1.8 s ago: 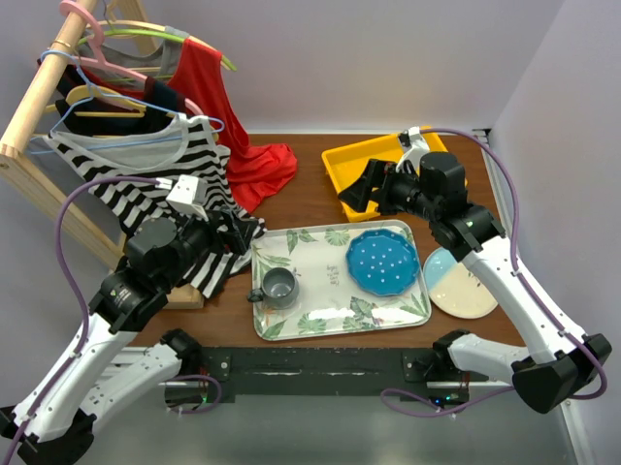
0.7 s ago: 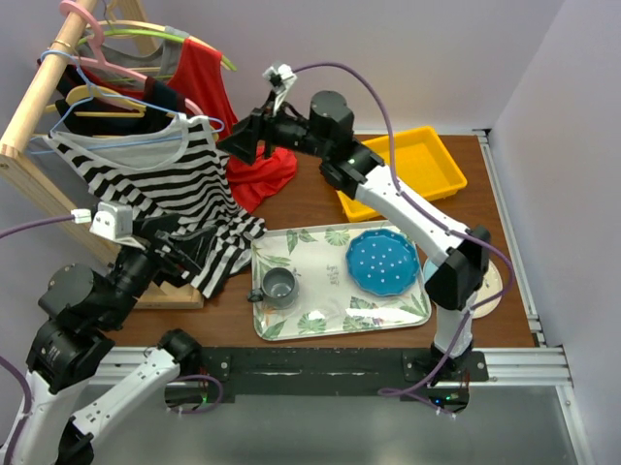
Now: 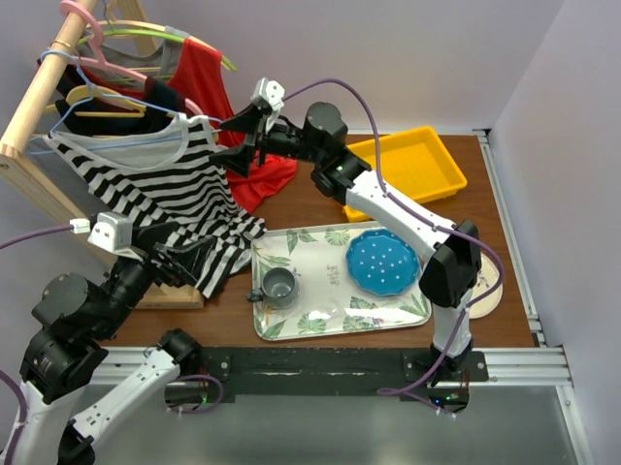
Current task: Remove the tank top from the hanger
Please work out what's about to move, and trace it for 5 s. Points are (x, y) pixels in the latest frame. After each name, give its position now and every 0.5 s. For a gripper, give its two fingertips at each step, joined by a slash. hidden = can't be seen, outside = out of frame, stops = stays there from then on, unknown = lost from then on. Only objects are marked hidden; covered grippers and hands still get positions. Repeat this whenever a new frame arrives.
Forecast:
light blue wire hanger: (116, 118) (116, 118) (116, 119) (116, 120) (112, 121) (110, 121) (109, 121) (107, 120) (103, 118) (99, 115) (97, 107)
robot's left gripper: (177, 222)/(213, 236) (177, 221)/(213, 236) (179, 220)/(215, 234) (172, 210)/(212, 218) (166, 209)/(206, 216) (163, 209)/(204, 217) (157, 211)/(198, 219) (153, 214)/(193, 222) (150, 210)/(191, 217) (154, 207)/(196, 213) (155, 206)/(195, 213)
robot's right gripper: (210, 157)/(219, 127) (207, 148)/(217, 113) (207, 154)/(216, 125) (207, 159)/(213, 138) (189, 156)/(196, 136) (173, 154)/(180, 141) (173, 155)/(181, 141) (170, 142)/(171, 142) (167, 135)/(167, 135) stops

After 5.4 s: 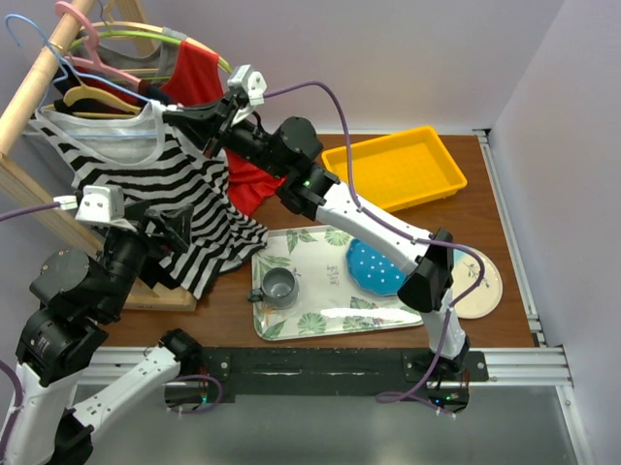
black and white striped tank top: (161, 192) (178, 203) (198, 211) (208, 214) (207, 218) (206, 221) (204, 224) (205, 228) (208, 230) (207, 227) (208, 223)
light blue wire hanger: (95, 101) (129, 122) (168, 133) (191, 133) (191, 137) (183, 151) (181, 162) (181, 167) (182, 166) (182, 163) (180, 160)
robot's left gripper: (151, 199)/(192, 203) (145, 175)/(182, 173) (139, 137)/(174, 133) (155, 108)/(191, 105) (141, 120)/(182, 118) (137, 122)/(173, 118) (153, 115)/(164, 114) (165, 115)/(166, 115) (168, 115)/(168, 115) (165, 112)/(165, 112) (164, 109)/(164, 109)
robot's right gripper: (165, 113)/(165, 113) (205, 134)/(205, 134) (233, 144)/(233, 144) (262, 150)/(262, 150) (260, 156)/(260, 156) (258, 163)/(258, 163) (256, 170)/(256, 170) (258, 179)/(277, 152) (268, 174)/(291, 158) (257, 180)/(279, 168) (252, 192)/(276, 178)

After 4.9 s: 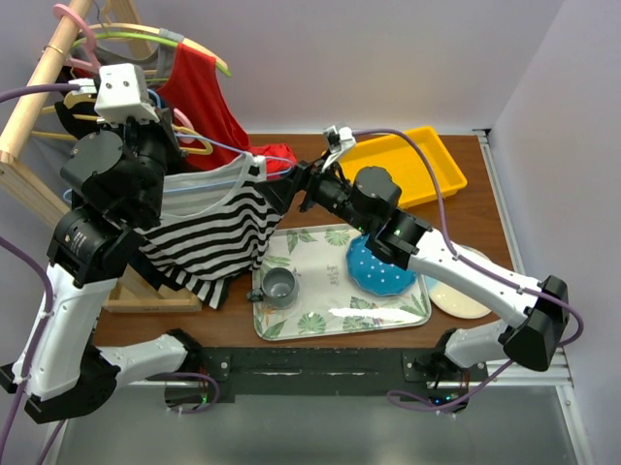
black and white striped tank top: (206, 225) (213, 219) (221, 214) (228, 212) (207, 232) (205, 243) (198, 251) (194, 254) (198, 254) (211, 252) (223, 246)
light blue wire hanger: (180, 160) (179, 162) (178, 165) (179, 162) (184, 162) (194, 158) (200, 148) (206, 146) (214, 167) (223, 213) (231, 258)
robot's left gripper: (165, 109)/(165, 109) (162, 109)/(162, 109) (149, 120)/(150, 120) (143, 117)/(143, 117) (144, 110)/(144, 110) (161, 105)/(161, 105) (159, 95)/(160, 95) (170, 89)/(170, 89) (158, 111)/(158, 111) (191, 156)/(191, 156) (209, 193)/(209, 194)
robot's right gripper: (255, 185)/(280, 173) (242, 194)/(261, 182) (277, 167)/(277, 167) (307, 146)/(307, 146) (269, 165)/(269, 165) (245, 181)/(250, 174) (204, 226)/(215, 200) (155, 244)/(167, 216) (172, 214)/(172, 214) (185, 196)/(185, 196) (182, 182)/(182, 182)

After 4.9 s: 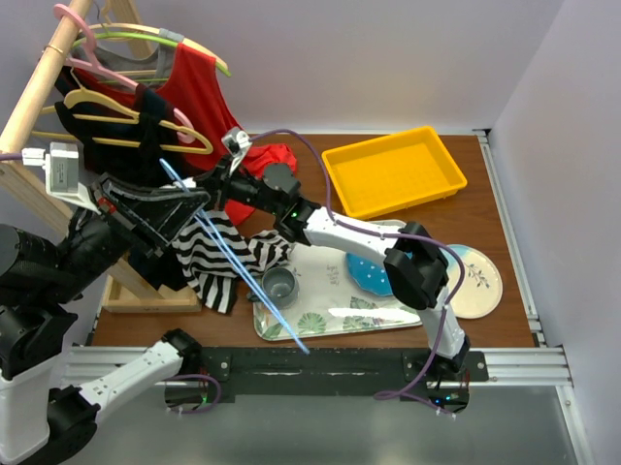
black and white striped tank top: (223, 250) (227, 215) (278, 174) (360, 131) (382, 120) (374, 156) (376, 168) (379, 175) stops
light blue wire hanger: (231, 254) (222, 276) (208, 272) (200, 256) (201, 248) (203, 244) (202, 241) (201, 239) (201, 235) (200, 225) (196, 213)
robot's left gripper: (209, 190)/(209, 190) (213, 224)/(213, 224) (204, 220)/(205, 220) (197, 206)/(197, 206) (193, 198)/(193, 198) (194, 194)/(194, 194) (197, 190)/(197, 190) (195, 188)/(196, 188) (200, 184)/(200, 184) (200, 175)/(201, 175) (197, 167)/(197, 167)
robot's right gripper: (182, 184)/(182, 184) (186, 166)/(186, 166) (253, 87)/(253, 87) (371, 9)/(371, 9) (388, 24)/(388, 24) (388, 92)/(388, 92) (402, 145)/(404, 145) (406, 134)/(423, 137) (388, 167)/(394, 169) (374, 146)/(395, 150) (298, 191)/(306, 170)

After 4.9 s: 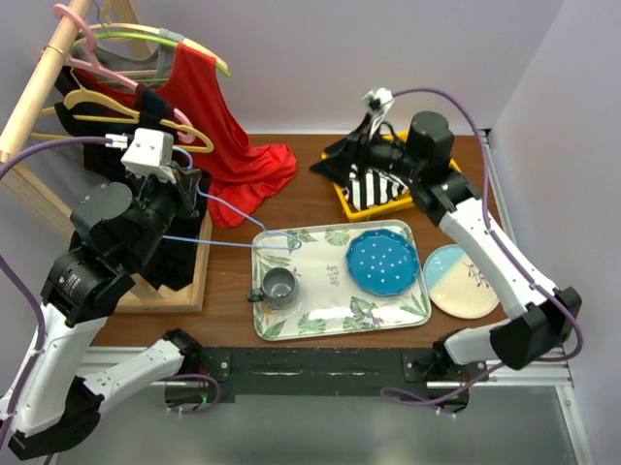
light blue wire hanger: (197, 215) (190, 205) (190, 205) (187, 205) (179, 181) (147, 152) (107, 152) (80, 157) (85, 167) (80, 168) (75, 169)
robot's left gripper: (198, 169)/(198, 169) (189, 161)/(189, 161) (190, 161)/(190, 161) (183, 163)/(184, 163) (157, 167)/(193, 171) (155, 193)/(196, 208) (182, 204)/(216, 229) (180, 206)/(213, 237) (180, 201)/(214, 229) (161, 196)/(199, 215) (157, 195)/(196, 213)
robot's right gripper: (312, 166)/(325, 150) (289, 231)/(293, 208) (292, 233)/(294, 224) (281, 229)/(281, 229) (278, 219)/(278, 219) (256, 183)/(256, 182) (210, 185)/(210, 185) (179, 187)/(179, 187) (190, 215)/(201, 185) (227, 138)/(249, 103) (205, 139)/(223, 114)

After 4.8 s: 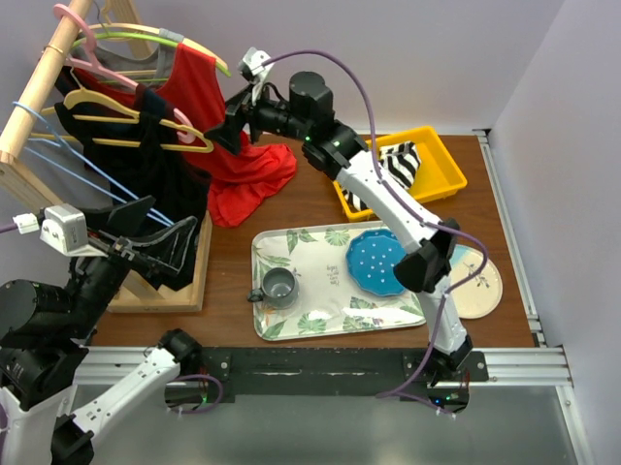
robot's left gripper: (156, 196)/(195, 214) (158, 196)/(197, 215) (158, 197)/(197, 216) (158, 198)/(197, 216) (153, 197)/(192, 216) (147, 196)/(186, 216) (137, 194)/(178, 215) (132, 197)/(174, 218) (129, 201)/(171, 220) (133, 196)/(177, 215) (146, 192)/(189, 208)
robot's right gripper: (205, 133)/(225, 104) (202, 141)/(214, 122) (189, 162)/(195, 152) (180, 161)/(185, 152) (172, 168)/(179, 157) (166, 170)/(172, 161) (169, 166)/(169, 166) (161, 157)/(161, 157) (159, 152)/(159, 151) (162, 146)/(162, 146) (167, 135)/(168, 134)

